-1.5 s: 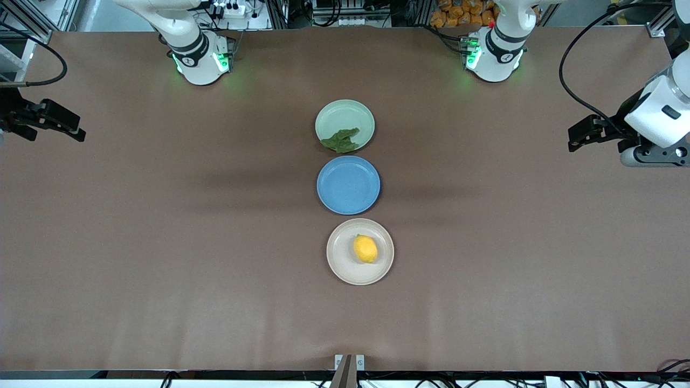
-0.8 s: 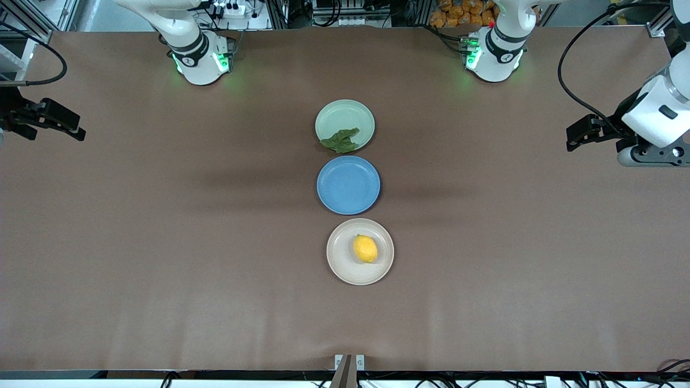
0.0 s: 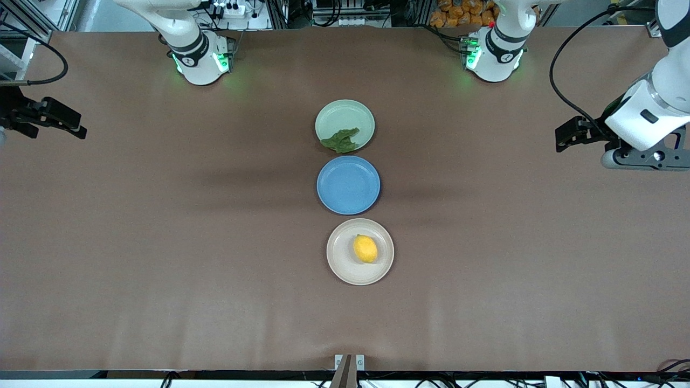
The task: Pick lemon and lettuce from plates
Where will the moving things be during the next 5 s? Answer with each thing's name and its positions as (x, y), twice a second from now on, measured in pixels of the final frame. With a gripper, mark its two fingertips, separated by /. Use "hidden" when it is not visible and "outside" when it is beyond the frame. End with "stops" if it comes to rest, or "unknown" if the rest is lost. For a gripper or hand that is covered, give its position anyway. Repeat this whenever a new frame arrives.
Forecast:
robot's left gripper: (558, 149)/(603, 151) (535, 155)/(578, 160) (505, 164)/(545, 171) (474, 178)/(512, 186) (452, 195)/(487, 203) (415, 214)/(448, 220) (386, 226)/(417, 232) (367, 236)/(397, 241) (353, 242)/(382, 246) (348, 250)/(376, 253) (348, 253)/(375, 255)
robot's right gripper: (40, 134)/(84, 135) (48, 133)/(91, 134) (77, 132)/(118, 137) (108, 129)/(148, 137) (155, 121)/(191, 133) (202, 120)/(234, 136) (249, 116)/(278, 132) (283, 116)/(309, 132) (310, 114)/(334, 130) (324, 121)/(345, 137) (327, 128)/(348, 143)

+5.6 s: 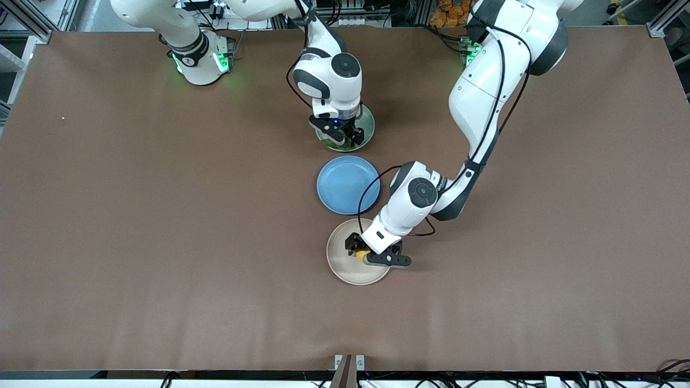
yellow lemon: (365, 249) (366, 249) (370, 247) (383, 242) (406, 235) (453, 233) (490, 231) (495, 226) (499, 225) stops
green lettuce leaf: (341, 140) (341, 140) (341, 139) (341, 137) (343, 136) (326, 155) (298, 177) (241, 209) (213, 219) (196, 221) (178, 223)
robot's left gripper: (348, 253)/(374, 256) (352, 256)/(371, 257) (354, 254)/(373, 255) (361, 250)/(381, 250) (392, 246)/(413, 243) (445, 244)/(466, 241) (483, 238)/(505, 236) (484, 232)/(505, 230) (488, 230)/(508, 230) (491, 233)/(516, 232) (497, 232)/(527, 231)
robot's right gripper: (332, 130)/(352, 145) (330, 134)/(350, 148) (333, 139)/(347, 149) (340, 144)/(340, 145) (344, 140)/(345, 140) (336, 148)/(337, 148) (301, 181)/(302, 181) (241, 214)/(242, 214) (180, 227)/(181, 227) (165, 223)/(166, 223) (148, 216)/(151, 217)

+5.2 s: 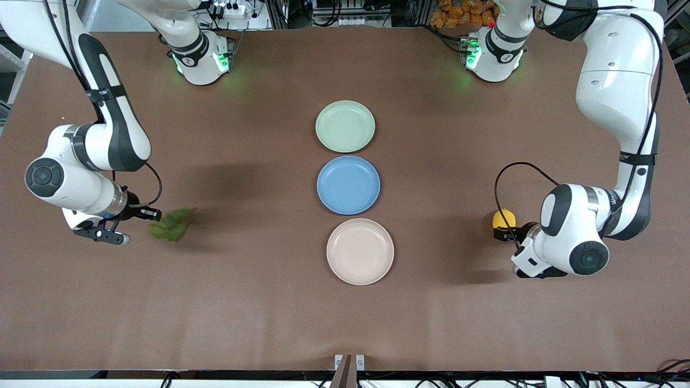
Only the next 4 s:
robot's left gripper: (499, 230)/(529, 229) (511, 230)/(544, 228) (526, 222)/(562, 219) (540, 211)/(579, 207) (580, 191)/(624, 186) (586, 155)/(634, 152) (575, 156)/(620, 155) stops
robot's right gripper: (146, 215)/(156, 218) (128, 206)/(158, 213) (123, 186)/(156, 190) (96, 179)/(134, 182) (74, 153)/(117, 155) (69, 141)/(113, 141) stops

